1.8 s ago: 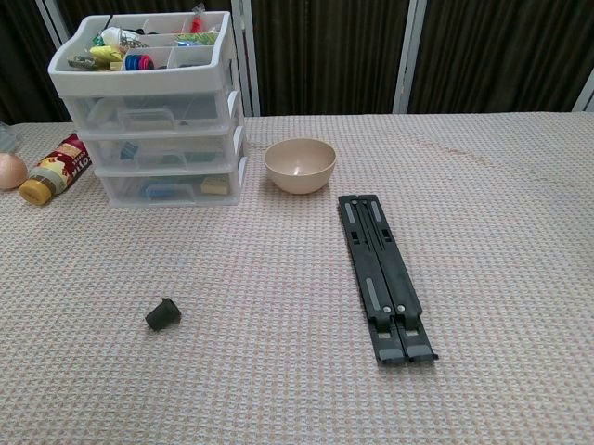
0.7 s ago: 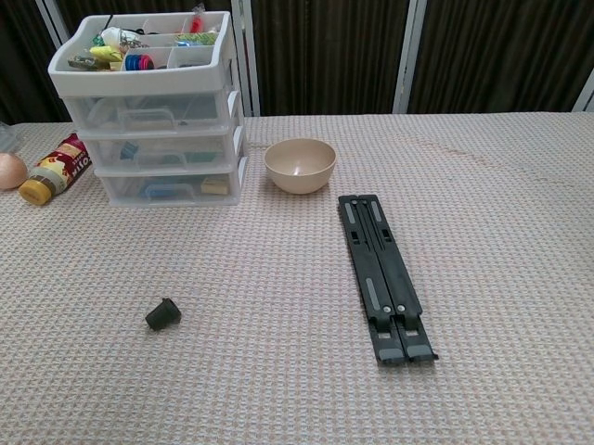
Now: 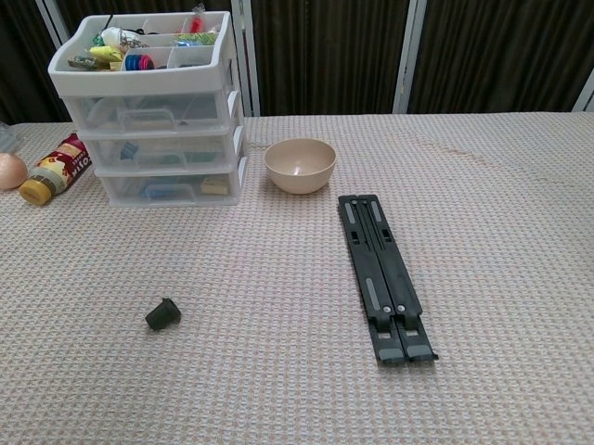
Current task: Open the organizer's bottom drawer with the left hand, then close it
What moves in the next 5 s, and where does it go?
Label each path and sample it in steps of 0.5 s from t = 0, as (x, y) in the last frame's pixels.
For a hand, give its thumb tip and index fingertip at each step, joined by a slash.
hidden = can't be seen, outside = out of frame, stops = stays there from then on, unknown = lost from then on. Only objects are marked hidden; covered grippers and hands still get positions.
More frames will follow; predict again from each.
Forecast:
left robot hand: outside (38, 245)/(110, 172) (87, 232)/(141, 165) (121, 228)/(169, 170) (135, 219)/(180, 164) (149, 215)/(187, 162) (153, 223)/(190, 170) (136, 241)/(182, 185) (78, 226)/(149, 167) (56, 188)/(122, 138) (74, 188)/(127, 146)

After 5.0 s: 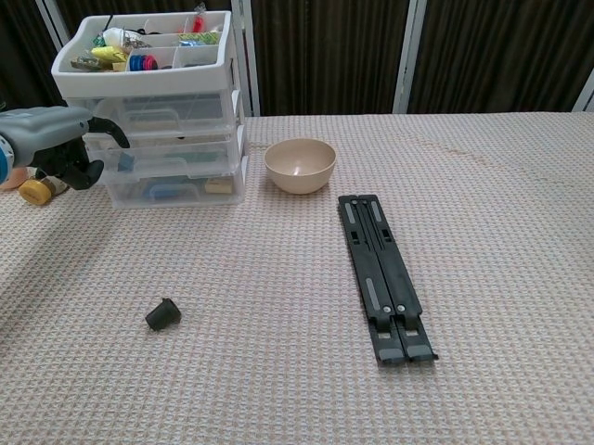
clear plastic drawer with blue clip: (163, 150) (157, 162) (148, 175) (144, 181) stops
small black cap: (163, 314) (163, 314) (163, 314) (163, 314) (163, 314) (163, 314) (163, 314) (163, 314) (163, 313) (174, 288) (173, 207)
left robot hand: (74, 188)/(127, 146) (65, 195)/(113, 170) (46, 213)/(98, 192) (30, 211)/(96, 161) (43, 246)/(110, 176) (79, 313)/(125, 253) (131, 327)/(178, 278) (146, 338)/(194, 290) (148, 327)/(178, 297) (160, 298)/(182, 275) (160, 217)/(179, 195)

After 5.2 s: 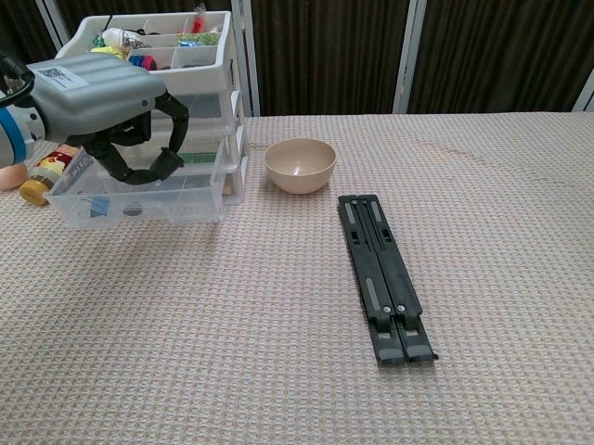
clear plastic drawer with blue clip: (144, 182) (144, 182) (144, 182) (144, 182) (146, 178) (151, 169) (157, 158) (162, 148) (164, 143) stops
small black cap: (167, 164) (148, 163) (146, 193) (146, 193) (147, 188) (149, 176) (156, 163) (161, 152) (163, 147) stops
left robot hand: (154, 174)/(172, 152) (130, 164)/(156, 132) (100, 182)/(149, 138) (53, 245)/(117, 237) (35, 277)/(99, 277) (52, 252)/(109, 247) (67, 230)/(117, 223) (75, 213)/(121, 206) (65, 203)/(113, 190) (32, 197)/(94, 172) outside

